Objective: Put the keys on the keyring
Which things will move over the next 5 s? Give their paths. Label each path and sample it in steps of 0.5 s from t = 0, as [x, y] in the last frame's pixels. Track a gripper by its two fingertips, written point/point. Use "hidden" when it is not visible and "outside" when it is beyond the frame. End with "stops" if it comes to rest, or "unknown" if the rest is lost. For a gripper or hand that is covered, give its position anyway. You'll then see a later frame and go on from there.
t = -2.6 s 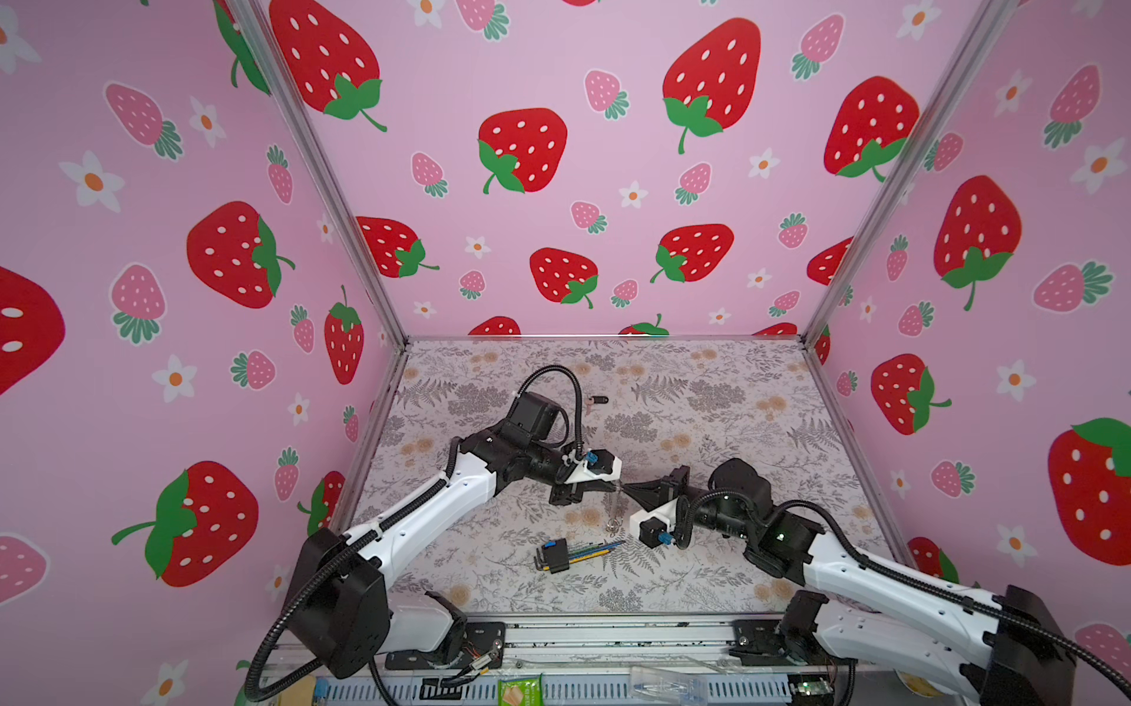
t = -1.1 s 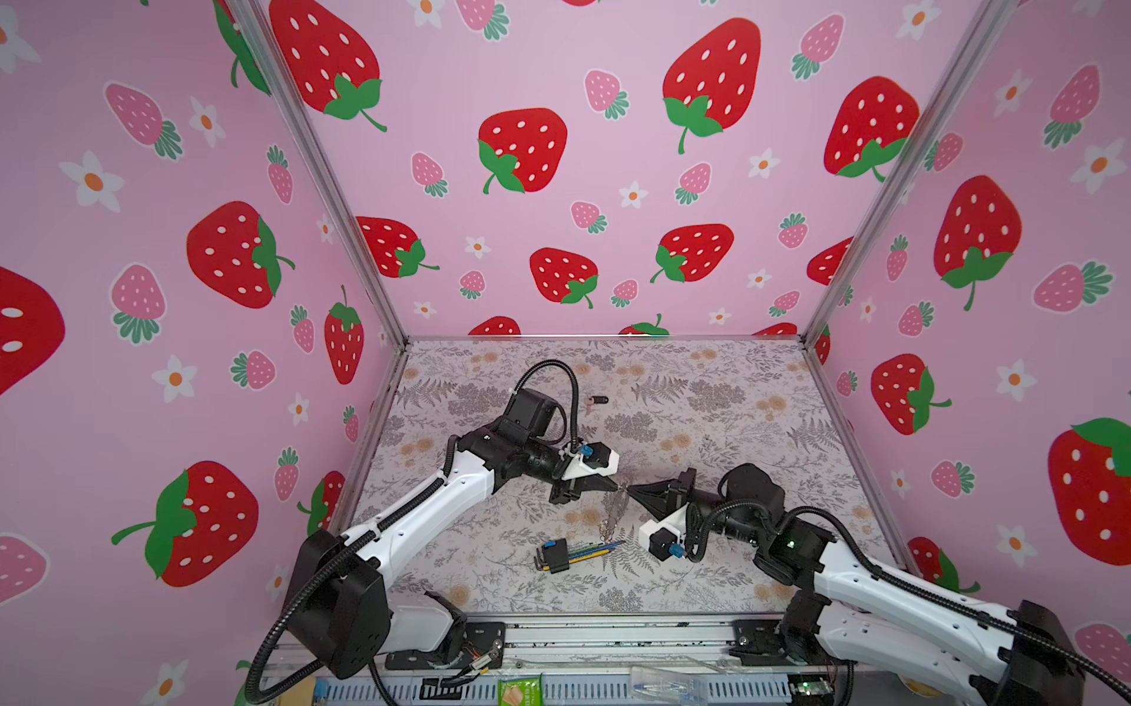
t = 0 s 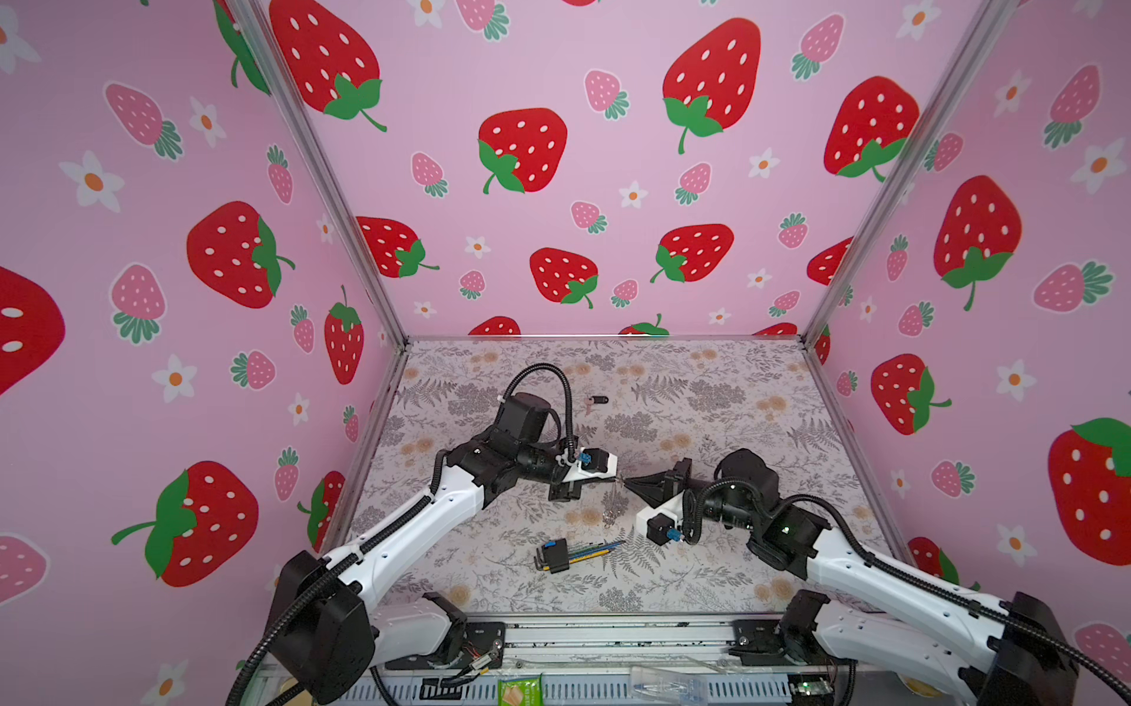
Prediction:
metal keyring plate with small rings: [615, 501] [616, 504] [615, 506] [613, 507] [614, 508] [619, 496] [626, 475] [626, 475] [624, 480] stops
robot's left gripper: [613, 478]/[613, 478] [615, 482]/[615, 482] [615, 484]/[615, 484] [614, 485]/[614, 485] [616, 484]/[616, 484] [619, 478]/[619, 478] [624, 453]/[624, 453] stops
robot's right gripper: [625, 484]/[625, 484] [627, 488]/[627, 487] [628, 490]/[628, 489] [626, 489]/[626, 489] [628, 490]/[628, 490] [631, 488]/[631, 485] [648, 479]/[652, 464] [642, 456]/[646, 444] [636, 459]/[640, 448] [635, 458]/[637, 451] [633, 459]/[633, 455]

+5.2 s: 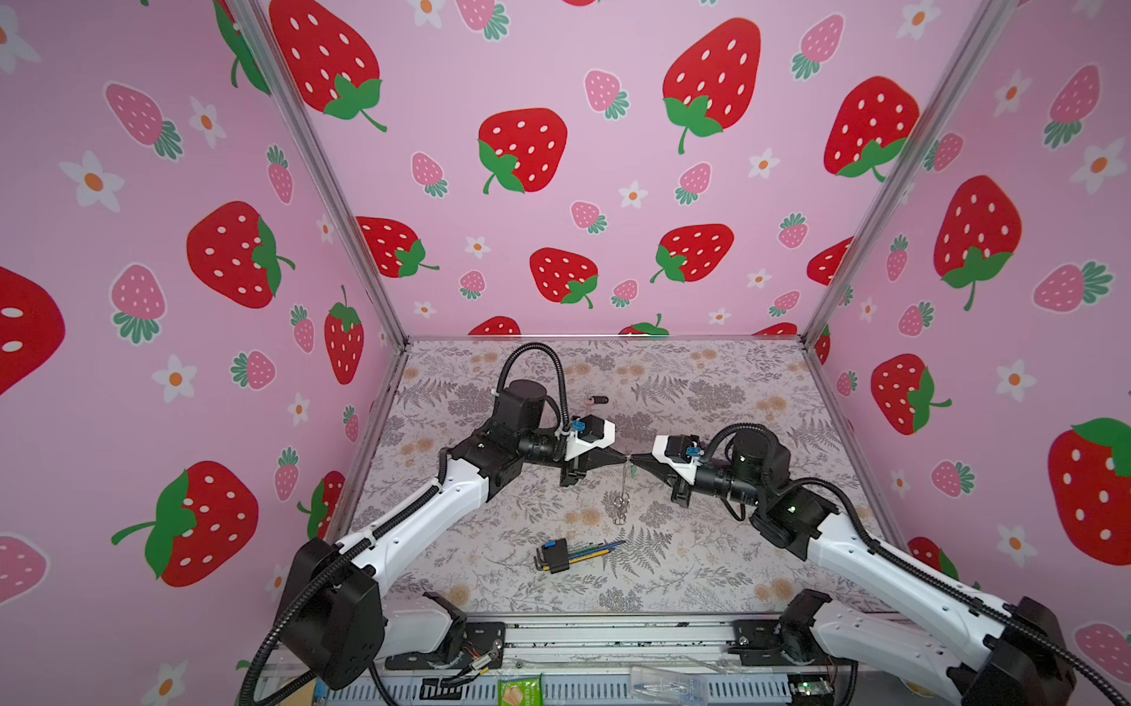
metal keyring plate with small rings: [624, 485] [621, 484] [620, 483] [619, 482] [619, 482] [620, 482] [624, 476] [630, 469] stops
key with green tag: [631, 468] [630, 468] hidden hidden hidden hidden hidden hidden [634, 445] stops
robot's left gripper: [625, 460]/[625, 460] [618, 449]/[619, 469] [622, 447]/[622, 465] [627, 450]/[627, 463] [627, 454]/[627, 462] [627, 456]/[627, 459] [631, 454]/[631, 454] [627, 446]/[627, 446] stops
robot's right gripper: [632, 459]/[633, 457] [633, 459]/[633, 459] [632, 459]/[632, 459] [632, 461]/[632, 461] [632, 462]/[632, 462] [632, 462]/[632, 462] [635, 460]/[637, 454] [640, 459]/[645, 446] stops

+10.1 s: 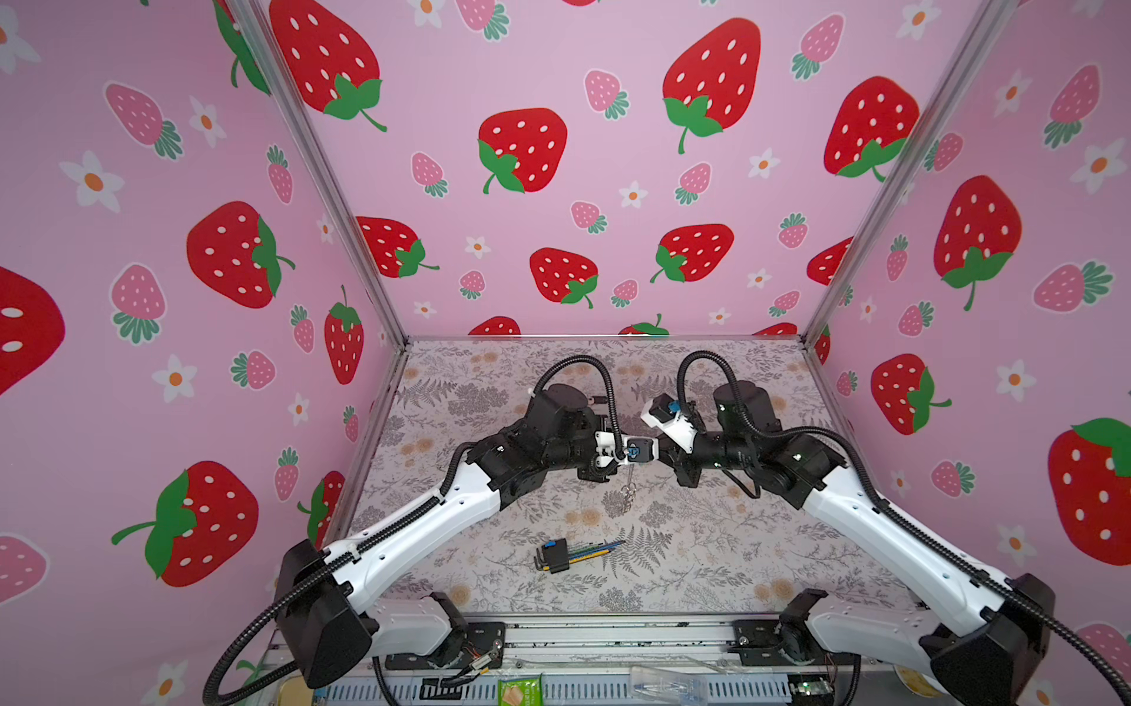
robot's left gripper: [636, 440]/[637, 448] [640, 443]/[640, 443] [633, 432]/[633, 432] [639, 427]/[639, 427] [640, 429]/[640, 429] [640, 432]/[640, 432] [640, 432]/[640, 432] [640, 426]/[640, 426] [642, 422]/[642, 422] [638, 436]/[638, 436] [636, 445]/[636, 445]
robot's right gripper: [641, 451]/[641, 450] [643, 448]/[644, 446] [656, 451]/[664, 435] [655, 440]/[660, 429] [652, 440]/[654, 433] [651, 438]/[652, 435] [650, 439]/[651, 438] [651, 436]/[651, 436] [650, 433]/[651, 432] [665, 438]/[669, 429] [647, 450]/[649, 442]

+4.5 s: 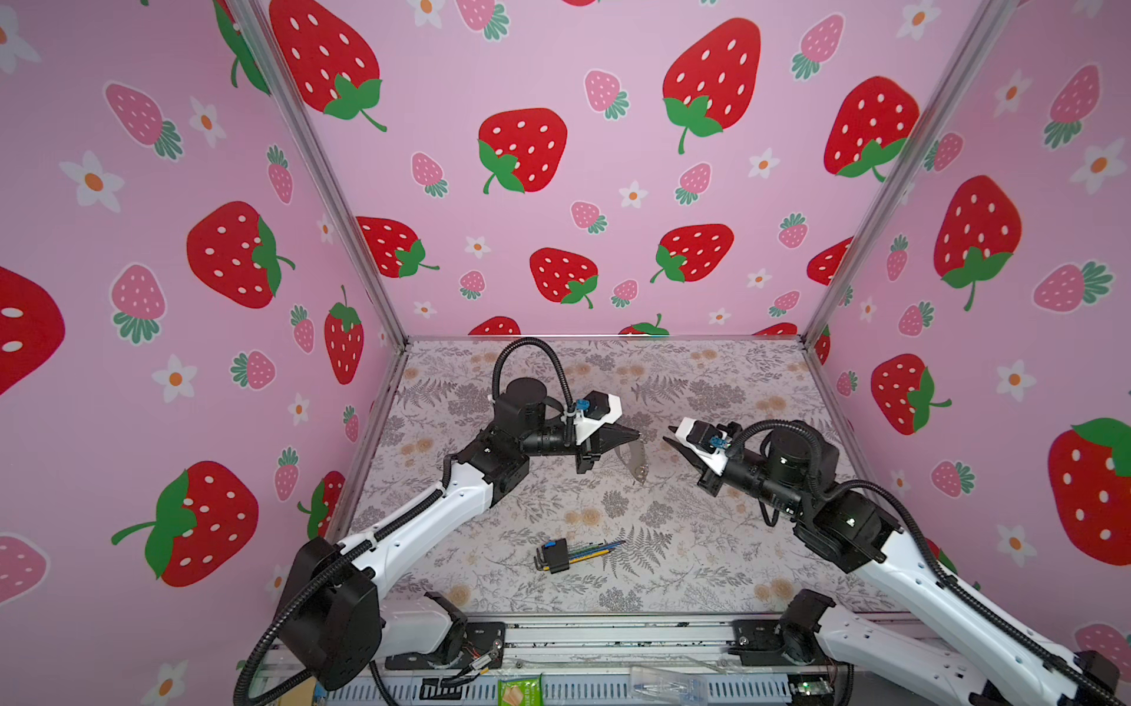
robot's right gripper: [665, 438]/[669, 429] [647, 450]/[649, 442] [649, 451]/[651, 444] [646, 457]/[647, 450] [645, 454]/[646, 452] [645, 452]/[645, 452] [643, 453]/[643, 453] [643, 452]/[644, 452] [644, 452]/[644, 452] [644, 452]/[645, 452] [658, 452]/[664, 439]

